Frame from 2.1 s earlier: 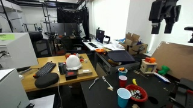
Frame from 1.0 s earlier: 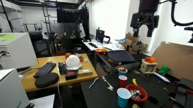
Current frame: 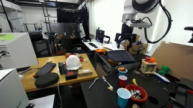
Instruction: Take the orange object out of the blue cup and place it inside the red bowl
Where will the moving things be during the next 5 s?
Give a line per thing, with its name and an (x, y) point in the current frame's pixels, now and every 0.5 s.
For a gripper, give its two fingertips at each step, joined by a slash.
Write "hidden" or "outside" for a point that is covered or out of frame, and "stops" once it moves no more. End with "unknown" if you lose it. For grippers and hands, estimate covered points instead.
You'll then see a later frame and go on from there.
gripper: (129, 48)/(118, 48) (130, 50)/(120, 50) (131, 55)/(122, 56) (131, 60)/(123, 61) (132, 65)/(126, 67) (128, 63)/(124, 67) (125, 60)/(122, 63) (125, 62)/(123, 64) (124, 64)/(123, 66) (123, 64)/(123, 66) (122, 63)/(122, 66)

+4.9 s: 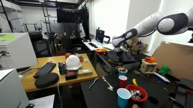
small orange toy: (122, 69) (122, 69) (122, 69) (122, 69) (119, 70) (121, 72) (120, 73) (116, 73) stops
blue plastic cup: (122, 74) (122, 74) (122, 74) (122, 73) (120, 73) (120, 74) (118, 76) (115, 76) stops
gripper: (123, 64)/(122, 66) (121, 64)/(120, 66) (121, 64)/(120, 67) (121, 66)/(120, 69) (119, 68)/(117, 72) (119, 67)/(117, 71) (122, 59)/(120, 63) (122, 59)/(119, 62) (122, 61)/(117, 64) (121, 66)/(114, 68) (118, 63)/(110, 63)

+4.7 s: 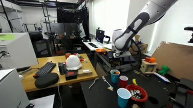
gripper: (120, 65)/(111, 67) (118, 63)/(110, 62) (118, 62)/(109, 62) (118, 62)/(109, 62) (119, 63)/(110, 63) (119, 65)/(111, 65) (120, 68)/(112, 67) (120, 71)/(112, 70) stops

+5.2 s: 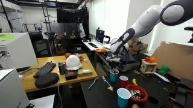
small orange toy: (115, 72) (116, 72) (116, 71) (116, 71) (116, 71) (118, 68) (126, 70) (134, 74) (139, 79) (139, 89) (136, 95)
gripper: (119, 71)/(112, 70) (119, 71)/(112, 70) (119, 72)/(113, 71) (118, 72)/(115, 71) (118, 71)/(115, 71) (119, 68)/(116, 68) (127, 70)/(123, 70) (135, 74)/(132, 75) (141, 77)/(138, 78) (142, 80)/(139, 82) (136, 75)/(130, 77)

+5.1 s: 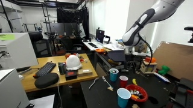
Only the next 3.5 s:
gripper: (134, 74)/(128, 75) (127, 68)/(121, 68) (121, 60)/(114, 60) (121, 56)/(114, 56) (122, 50)/(114, 52) (121, 44)/(113, 47) (121, 40)/(113, 43) (121, 39)/(113, 41)

